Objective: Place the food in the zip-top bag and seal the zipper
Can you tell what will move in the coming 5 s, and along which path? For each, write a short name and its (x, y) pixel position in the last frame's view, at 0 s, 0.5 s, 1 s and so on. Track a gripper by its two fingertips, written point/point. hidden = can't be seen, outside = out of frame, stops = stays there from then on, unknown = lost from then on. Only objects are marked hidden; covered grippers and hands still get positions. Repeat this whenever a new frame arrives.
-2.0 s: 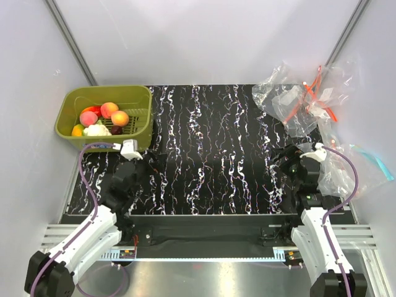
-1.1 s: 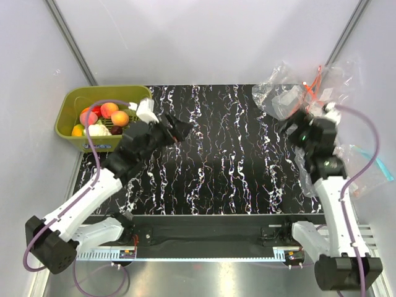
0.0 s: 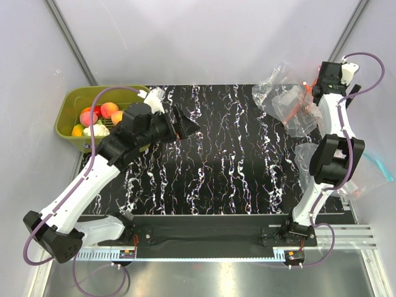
clear zip-top bag with orange zipper: (333, 88) (330, 88) (306, 95) (230, 111) (213, 149) (209, 157) (209, 157) (209, 157) (207, 155) (204, 150) (204, 150)
robot's left gripper: (182, 132)/(200, 127) (187, 131)/(205, 127) (182, 128)/(200, 126) (157, 134)/(177, 131) (150, 137)/(170, 131) (127, 147)/(145, 134) (125, 152)/(143, 139) (123, 150)/(142, 137) (128, 153)/(147, 142) (158, 151)/(173, 141) (167, 143)/(181, 135)
robot's right gripper: (329, 97)/(347, 106) (348, 90)/(348, 90) (322, 78)/(322, 78) (261, 102)/(264, 104) (238, 133)/(250, 134) (196, 171)/(208, 164) (185, 170)/(198, 162) (185, 174)/(193, 168) (189, 161)/(189, 161) (190, 147)/(190, 147) (190, 148)/(190, 148)

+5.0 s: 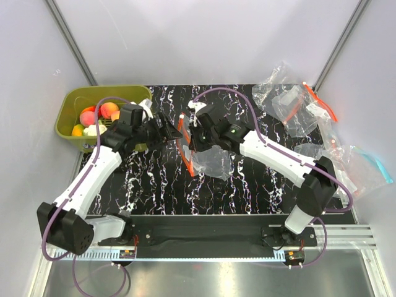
clear zip-top bag with orange zipper: (204, 150) (201, 149) (202, 148) (200, 147) (200, 147) (201, 147) (200, 147) (201, 146) (203, 145) (203, 146) (218, 143)
robot's left gripper: (168, 143)/(182, 135) (178, 142)/(184, 139) (187, 137)/(187, 137) (190, 135)/(190, 135) (192, 135)/(192, 135) (191, 136)/(191, 136) (190, 134)/(190, 134) (190, 135)/(190, 135) (189, 141)/(189, 141) (189, 141)/(189, 141) (202, 137)/(202, 137)
robot's right gripper: (191, 147)/(191, 147) (192, 144)/(192, 144) (193, 143)/(207, 139) (197, 134)/(206, 132) (198, 134)/(207, 132) (195, 135)/(205, 132) (196, 137)/(204, 134) (203, 132)/(206, 131) (212, 124)/(212, 124) (208, 138)/(211, 137) (226, 122)/(226, 122)

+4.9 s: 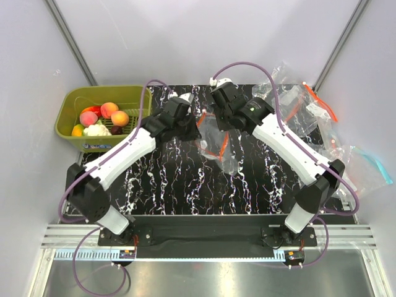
clear zip-top bag with orange zipper: (217, 143) (225, 147) (214, 141) (219, 137) (221, 139) (223, 140) (225, 140) (227, 141) (229, 142) stops
yellow-orange peach: (120, 118) (120, 118) (120, 118) (120, 118) hidden (120, 118) (120, 118) (121, 118) (123, 115) (123, 115) (121, 109)
robot's left gripper: (200, 137)/(200, 137) (193, 141)/(202, 141) (175, 138)/(187, 137) (183, 133)/(200, 129) (170, 122)/(188, 114) (105, 117)/(121, 102) (106, 121)/(122, 109) (112, 123)/(126, 114) (118, 117)/(126, 111) (115, 121)/(130, 111) (118, 122)/(130, 113)

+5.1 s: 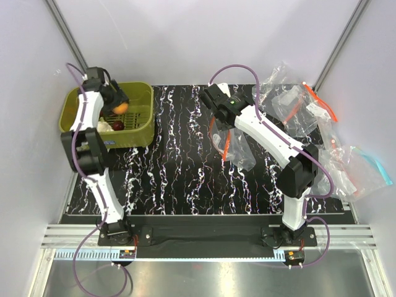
clear zip-top bag with orange zipper: (231, 142) (225, 143) (223, 146) (223, 148) (226, 149) (236, 148) (237, 147) (233, 149) (227, 149) stops
yellow-orange peach: (120, 106) (152, 91) (199, 118) (210, 119) (216, 127) (219, 142) (221, 142) (223, 145) (227, 153) (228, 161) (228, 160)
robot's left gripper: (115, 112)/(128, 103) (147, 94)/(161, 86) (195, 119)/(208, 114) (207, 122)/(220, 116) (210, 127)/(224, 121) (210, 144)/(226, 141) (214, 144)/(232, 142) (211, 145)/(231, 143) (206, 137)/(227, 133) (159, 110)/(178, 100) (102, 105)/(121, 94)
robot's right gripper: (229, 126)/(229, 126) (227, 126)/(227, 126) (225, 128)/(225, 128) (228, 127)/(228, 127) (234, 133)/(234, 133) (229, 126)/(229, 126) (231, 125)/(231, 125) (231, 127)/(231, 127) stops

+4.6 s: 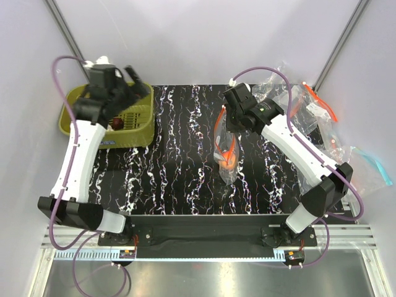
clear zip-top bag with orange zipper: (226, 147) (227, 147) (226, 149) (225, 150) (225, 150) (225, 149) (227, 146) (229, 144) (229, 145) (233, 146) (235, 147)
yellow-orange peach: (228, 160) (228, 160) (227, 159) (226, 159) (226, 159) (226, 159) (229, 158) (230, 157) (231, 158) (238, 156) (242, 155)
red-orange peach: hidden hidden (110, 108) (111, 107) (111, 107) hidden (158, 89) (202, 106) (216, 121) (219, 133) (222, 138)
robot's left gripper: (130, 103)/(149, 90) (103, 112)/(121, 101) (99, 105)/(118, 98) (104, 118)/(121, 111) (104, 114)/(119, 108) (104, 101)/(119, 92) (161, 97)/(177, 91) (202, 116)/(218, 113) (215, 132)/(229, 127) (214, 142)/(229, 137) (216, 146)/(233, 145)

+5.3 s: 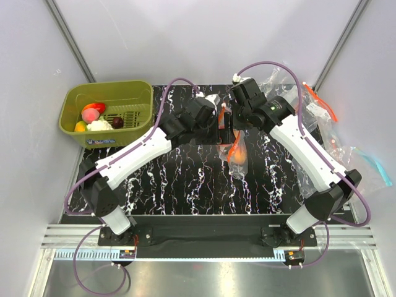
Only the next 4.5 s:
yellow-orange peach: (238, 155) (237, 159) (235, 164) (233, 166) (232, 169) (230, 168) (230, 167) (230, 168) (231, 168) (227, 170)
red-orange peach: (226, 137) (230, 148) (232, 156) (231, 156) (232, 156) (232, 154) (232, 153) (232, 153) (233, 153) (227, 155)
pink peach: (90, 115) (90, 115) (90, 115) hidden (90, 115) (90, 115) (91, 115) (92, 106) (113, 91) (153, 94)
robot's left gripper: (215, 142)/(236, 141) (211, 136)/(232, 135) (136, 110)/(156, 100) (97, 107)/(115, 96) (83, 106)/(100, 95) (82, 115)/(97, 104) (85, 122)/(97, 111) (87, 117)/(97, 107) (95, 93)/(106, 79) (150, 100)/(163, 91)
robot's right gripper: (235, 125)/(235, 125) (235, 127)/(235, 127) (235, 127)/(235, 127) (233, 129)/(233, 129) (233, 132)/(233, 132) (228, 131)/(228, 131) (226, 131)/(226, 131) (227, 131)/(227, 131) (232, 129)/(232, 129) (231, 127)/(231, 127)

